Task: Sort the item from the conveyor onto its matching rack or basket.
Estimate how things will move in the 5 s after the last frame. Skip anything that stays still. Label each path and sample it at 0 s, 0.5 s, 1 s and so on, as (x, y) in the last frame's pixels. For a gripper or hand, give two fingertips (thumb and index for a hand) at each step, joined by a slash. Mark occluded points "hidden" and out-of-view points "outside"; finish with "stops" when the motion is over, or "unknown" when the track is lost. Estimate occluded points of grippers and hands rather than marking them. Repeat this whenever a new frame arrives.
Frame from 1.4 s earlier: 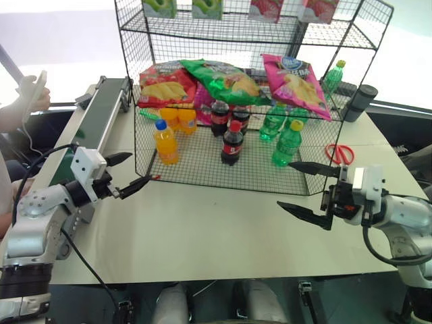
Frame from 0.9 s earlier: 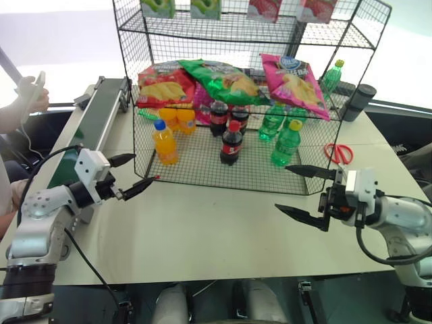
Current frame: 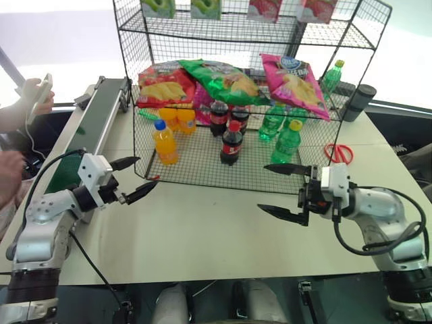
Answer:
pink chip bag: (294, 85) (296, 85) (297, 85) (268, 83) (97, 74) (43, 85) (78, 87) (105, 92) (100, 104) (95, 115) (82, 134)
left gripper: (141, 158)/(159, 180) (143, 158)/(161, 181) (144, 158)/(162, 181) (145, 159)/(164, 182) (147, 164)/(165, 187) (146, 167)/(164, 189) (143, 167)/(162, 188) (142, 167)/(161, 188) (103, 180)/(125, 192) (65, 194)/(89, 196) (39, 194)/(44, 197)
right gripper: (263, 167)/(257, 205) (260, 171)/(255, 208) (257, 176)/(253, 212) (253, 178)/(249, 214) (245, 179)/(241, 215) (240, 178)/(235, 213) (240, 173)/(234, 208) (240, 169)/(234, 204) (238, 170)/(232, 206) (236, 172)/(231, 207) (232, 174)/(229, 209)
hand on the left: (41, 81)/(54, 94) (51, 84)/(59, 95) (61, 87)/(63, 95) (65, 88)/(65, 95) outside outside outside (12, 67)/(26, 85) (20, 69)/(34, 85) (28, 70)/(42, 84) (26, 74)/(38, 88)
hand on the right: (20, 177)/(25, 159) (118, 137)/(126, 123) (217, 98)/(226, 86) (278, 75)/(290, 65) outside (34, 79)/(30, 67) (81, 77)/(83, 76) (118, 78)/(126, 85) (80, 123)/(88, 124) (42, 169)/(49, 164) (21, 190)/(28, 184)

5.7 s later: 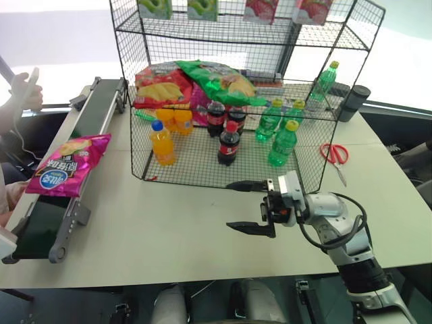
pink chip bag: (69, 165) (59, 188) (57, 181) (60, 142) (130, 181) (188, 200) (204, 194) (226, 183) (276, 141) (300, 98) (299, 94)
left gripper: outside (23, 198)/(33, 210) (47, 191)/(49, 196) (56, 159)/(58, 164) (123, 189)/(122, 194) (172, 201)/(176, 205) (186, 196)/(190, 201) (179, 188)/(182, 200) (170, 167)/(182, 184) (186, 155)/(204, 175) (189, 158)/(208, 178)
right gripper: (225, 186)/(225, 223) (227, 181)/(226, 218) (227, 179)/(226, 216) (230, 181)/(229, 217) (238, 190)/(241, 222) (240, 201)/(248, 229) (233, 206)/(231, 233) (242, 202)/(240, 216) (277, 171)/(272, 177) (322, 120)/(315, 125) (330, 100)/(318, 110)
hand on the left: (28, 74)/(41, 88) (31, 75)/(43, 89) (31, 75)/(44, 88) (30, 74)/(43, 88) (32, 75)/(46, 88) (32, 76)/(46, 90) (34, 76)/(47, 90) (35, 76)/(48, 90) (40, 75)/(52, 88) (37, 75)/(50, 88) (33, 78)/(46, 91)
hand on the right: (22, 189)/(30, 182) (22, 188)/(30, 181) (23, 188)/(30, 181) outside outside (24, 188)/(32, 181) (25, 187)/(33, 180) (26, 186)/(33, 180) (30, 184)/(38, 177) (28, 185)/(36, 178) (24, 188)/(32, 181)

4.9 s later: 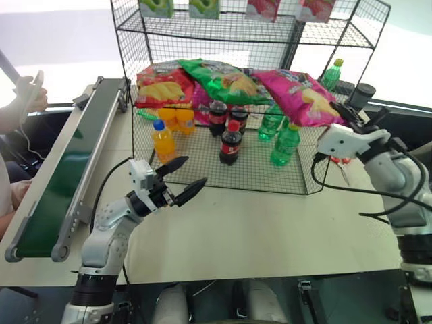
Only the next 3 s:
pink chip bag: (298, 98) (301, 80) (298, 87) (295, 92) (300, 82) (296, 84) (296, 87)
left gripper: (189, 157)/(207, 178) (191, 159)/(210, 180) (192, 163)/(212, 184) (196, 165)/(215, 188) (195, 165)/(215, 188) (197, 167)/(217, 189) (198, 168)/(218, 190)
right gripper: (330, 103)/(319, 113) (328, 88)/(317, 97) (338, 76)/(307, 103) (340, 82)/(305, 112) (333, 82)/(302, 100) (329, 84)/(301, 105) (329, 81)/(300, 114)

